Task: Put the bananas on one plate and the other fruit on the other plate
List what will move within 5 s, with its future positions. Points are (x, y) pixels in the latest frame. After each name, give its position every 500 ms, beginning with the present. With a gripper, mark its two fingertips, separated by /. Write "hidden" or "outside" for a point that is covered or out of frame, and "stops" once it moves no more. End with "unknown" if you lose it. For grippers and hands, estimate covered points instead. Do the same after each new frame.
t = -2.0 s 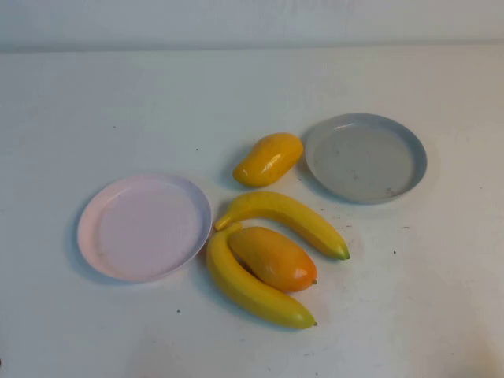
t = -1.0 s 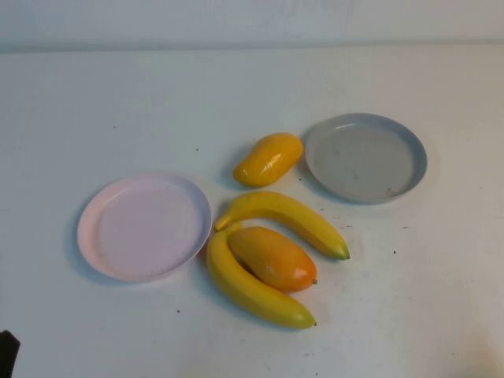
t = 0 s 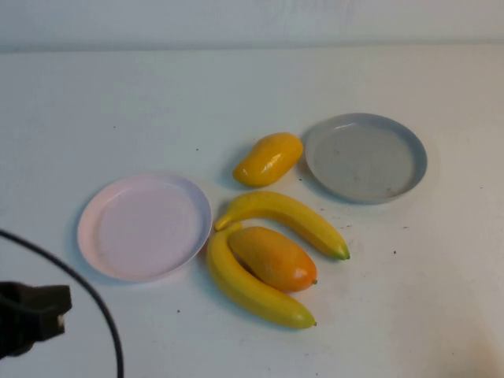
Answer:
small yellow mango: (269, 159) (269, 159) (269, 159) (269, 159) (269, 159) (268, 159) (266, 158) (255, 153) (252, 131) (181, 65) (126, 136)
robot's left gripper: (61, 298)/(61, 298) (134, 206)/(134, 206) (222, 155)/(222, 155) (255, 144)/(267, 151) (261, 109)/(291, 136) (260, 128)/(289, 155) (259, 149)/(287, 175) (246, 154)/(270, 170) (241, 135)/(268, 149) (160, 49)/(201, 62) (91, 159)/(134, 177)

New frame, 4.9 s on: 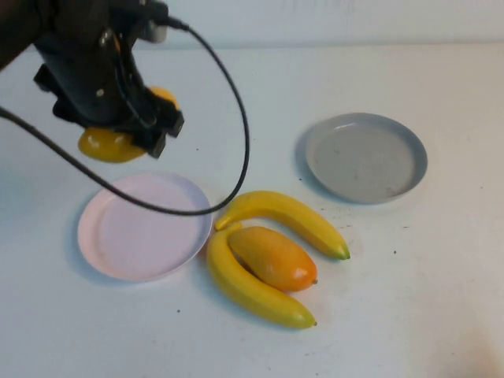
small yellow mango: (128, 126) (118, 174) (122, 209) (122, 217) stops
large orange mango: (272, 258) (272, 258) (272, 258) (272, 258) (272, 258) (272, 258) (273, 258) (277, 256) (281, 255) (296, 220) (238, 199)
robot's left gripper: (108, 133)/(151, 148) (102, 197)/(139, 216) (107, 212)/(140, 228) (100, 206)/(141, 229) (108, 162)/(141, 199) (249, 189)/(241, 243) (278, 217)/(266, 268) (280, 234)/(267, 282) (279, 237)/(270, 276) (295, 217)/(296, 257) (222, 190)/(254, 215)

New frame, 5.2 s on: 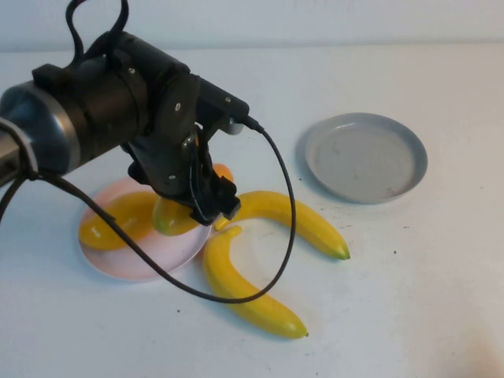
large orange mango: (193, 201) (161, 221) (167, 243) stops
robot's left gripper: (173, 191)/(209, 214) (142, 211)/(178, 231) (143, 224)/(181, 248) (161, 189)/(192, 204) (158, 163)/(159, 164) (72, 262)/(73, 262) (79, 222)/(79, 223) outside outside outside outside

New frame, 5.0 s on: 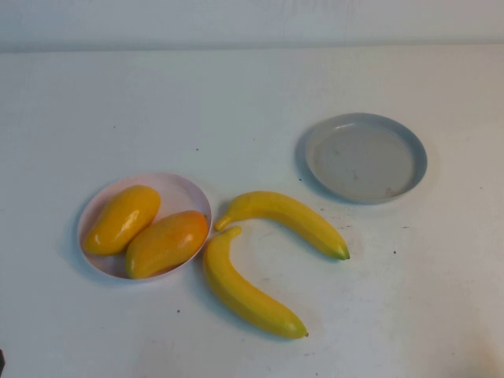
green-tipped yellow banana: (285, 217) (285, 217) (285, 217) (285, 217) (285, 217) (285, 217) (285, 217) (288, 215) (291, 212) (328, 142) (379, 135)
robot's right gripper: outside outside outside outside (436, 272)/(436, 272) (325, 220)/(325, 220) (294, 215)/(314, 188) (295, 228)/(314, 200) (300, 225)/(311, 209) (337, 158)/(355, 147) (393, 149)/(413, 144)

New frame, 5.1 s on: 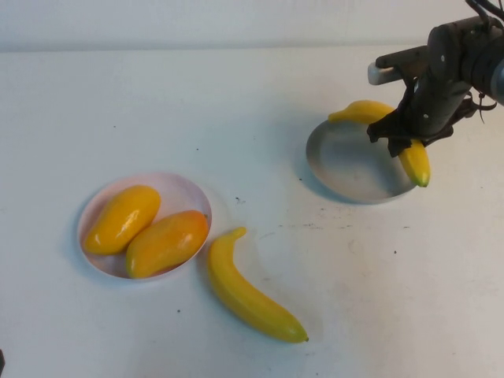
green-tipped yellow banana: (390, 133) (385, 141) stops
yellow banana: (248, 294) (248, 294) (248, 294) (247, 295) (245, 297) (243, 300) (243, 296) (248, 292) (297, 165) (326, 163) (349, 161)
robot's right gripper: (392, 152)/(412, 147) (385, 146)/(418, 138) (352, 94)/(382, 91) (270, 223)/(298, 207) (236, 323)/(268, 290) (241, 333)/(270, 302) (240, 319)/(261, 296) (245, 323)/(262, 306) (291, 195)/(310, 182) (341, 170)/(361, 162) (347, 173)/(377, 159)

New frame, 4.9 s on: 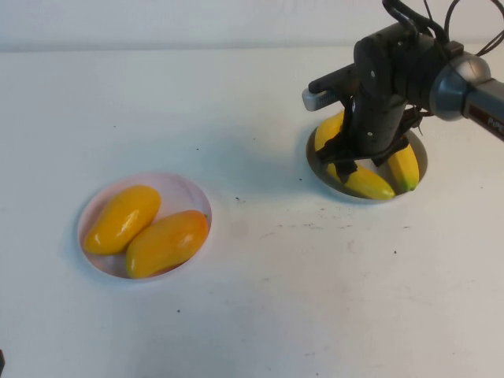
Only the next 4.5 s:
robot's right gripper: (343, 175)/(372, 162) (337, 136)/(349, 132) (424, 152)/(428, 151) outside outside outside outside stops

